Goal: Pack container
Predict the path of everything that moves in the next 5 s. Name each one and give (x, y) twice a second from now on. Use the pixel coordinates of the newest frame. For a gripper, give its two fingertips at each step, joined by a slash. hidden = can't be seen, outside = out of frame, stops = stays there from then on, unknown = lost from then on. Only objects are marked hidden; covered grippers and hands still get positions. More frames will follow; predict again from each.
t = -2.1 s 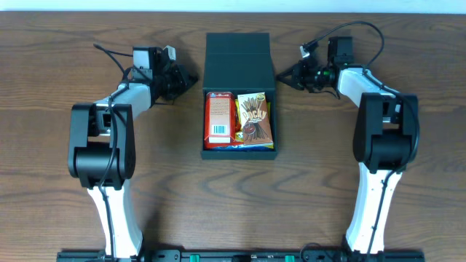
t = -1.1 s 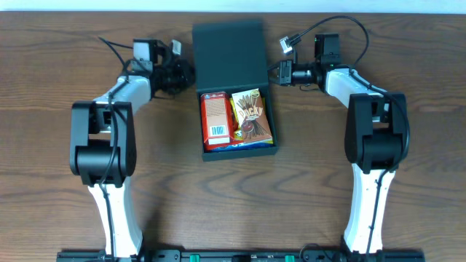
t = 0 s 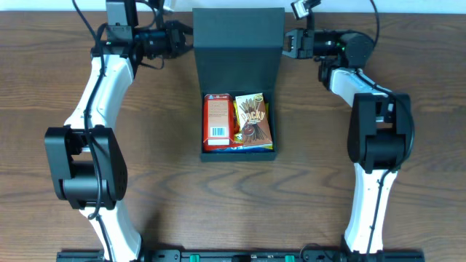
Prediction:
dark green lidded box: (238, 80) (239, 118) (239, 131) (239, 130) (239, 130) (239, 130) (239, 130) (239, 129) (238, 127) (238, 125) (238, 123)
robot's left gripper: (207, 38)/(207, 38) (216, 59)/(217, 58) (201, 60)/(201, 60) (211, 67)/(211, 67) (224, 88)/(225, 88) (232, 130)/(232, 130) (236, 132)/(237, 132) (240, 139)/(241, 139) (240, 139)/(241, 139) (240, 139)/(241, 139) (218, 116)/(218, 116)
robot's right gripper: (263, 51)/(263, 51) (252, 55)/(252, 55) (284, 42)/(284, 42) (289, 32)/(289, 32) (320, 22)/(320, 22) (319, 109)/(319, 109) (278, 175)/(278, 175) (266, 168)/(266, 168) (243, 169)/(243, 169) (243, 163)/(243, 163) (251, 155)/(251, 155)

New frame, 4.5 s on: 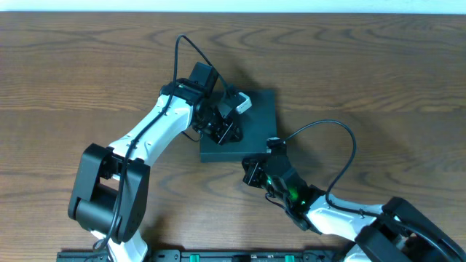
robot's left gripper: (240, 139)/(241, 139) (221, 119)/(221, 119) (180, 102)/(180, 102) (160, 100)/(190, 108) (158, 105)/(189, 112) (120, 105)/(161, 115) (98, 170)/(141, 171) (110, 173)/(147, 170) stops
robot's right gripper: (243, 163)/(243, 163) (249, 157)/(249, 157) (299, 113)/(299, 113) (315, 93)/(353, 90) (312, 127)/(348, 126) (312, 128)/(348, 127) (312, 128)/(348, 127) (312, 128)/(348, 127) (312, 128)/(348, 127) (312, 128)/(348, 127) (323, 132)/(364, 128)

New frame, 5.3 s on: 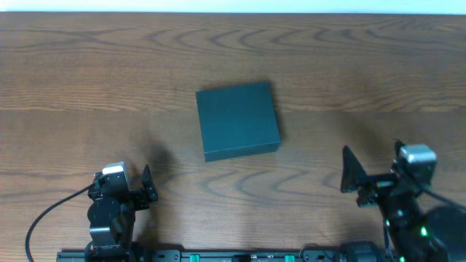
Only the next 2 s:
robot's right gripper: (342, 148)/(389, 142) (342, 171)/(386, 171) (323, 173)/(358, 176) stops

